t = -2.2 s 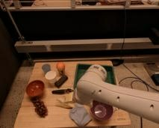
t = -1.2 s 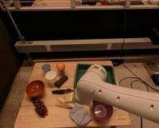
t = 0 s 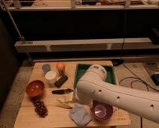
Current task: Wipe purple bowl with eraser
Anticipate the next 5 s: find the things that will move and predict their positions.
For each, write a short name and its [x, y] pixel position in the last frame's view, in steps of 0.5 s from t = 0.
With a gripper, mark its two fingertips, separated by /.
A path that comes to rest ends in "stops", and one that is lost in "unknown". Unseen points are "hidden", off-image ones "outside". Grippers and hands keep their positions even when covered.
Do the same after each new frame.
robot's right gripper: [88, 104]/[66, 101] [85, 94]/[64, 92] [81, 80]/[64, 77] [76, 71]/[60, 67] [72, 73]/[57, 69] [70, 76]/[54, 72] [71, 77]/[56, 73] [68, 77]/[61, 75] [67, 79]/[60, 76] [68, 80]/[58, 76] [67, 80]/[58, 76]

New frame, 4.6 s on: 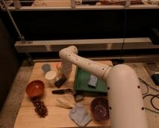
black eraser: [61, 81] [61, 81] [61, 81] [61, 81] [62, 81] [63, 81] [70, 78] [74, 82] [87, 95] [100, 109] [104, 111]
robot's right gripper: [67, 80]/[58, 76] [67, 80]/[58, 76] [69, 81]/[57, 77] [69, 81]/[56, 77] [66, 82]/[58, 79] [65, 80]/[62, 79] [70, 73]/[67, 72] [74, 80]/[71, 79] [80, 94]/[77, 93] [99, 105]/[96, 103] [103, 107]/[100, 106]

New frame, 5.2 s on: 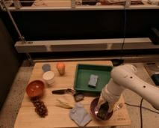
black eraser: [103, 111] [103, 111] [103, 113] [103, 114] [107, 113] [104, 111] [98, 111] [101, 116] [106, 116] [106, 111] [100, 108]
robot's right gripper: [103, 107]/[100, 106] [103, 107]/[100, 106] [104, 109]/[100, 108] [103, 110]/[100, 108] [107, 110]/[103, 108] [105, 106]/[101, 104] [97, 105]/[93, 103] [101, 113]/[97, 111] [107, 113]/[104, 111] [107, 107]/[104, 106] [97, 104]/[94, 103]

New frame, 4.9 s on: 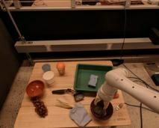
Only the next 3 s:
black eraser: [99, 107] [102, 109] [104, 110] [107, 111] [103, 112] [100, 113] [97, 114]
robot's right gripper: [99, 104]/[96, 103] [98, 109]/[94, 107] [105, 112]/[102, 110] [107, 108]/[104, 106] [102, 105]/[99, 104] [94, 107]/[91, 106] [101, 112]/[97, 110]

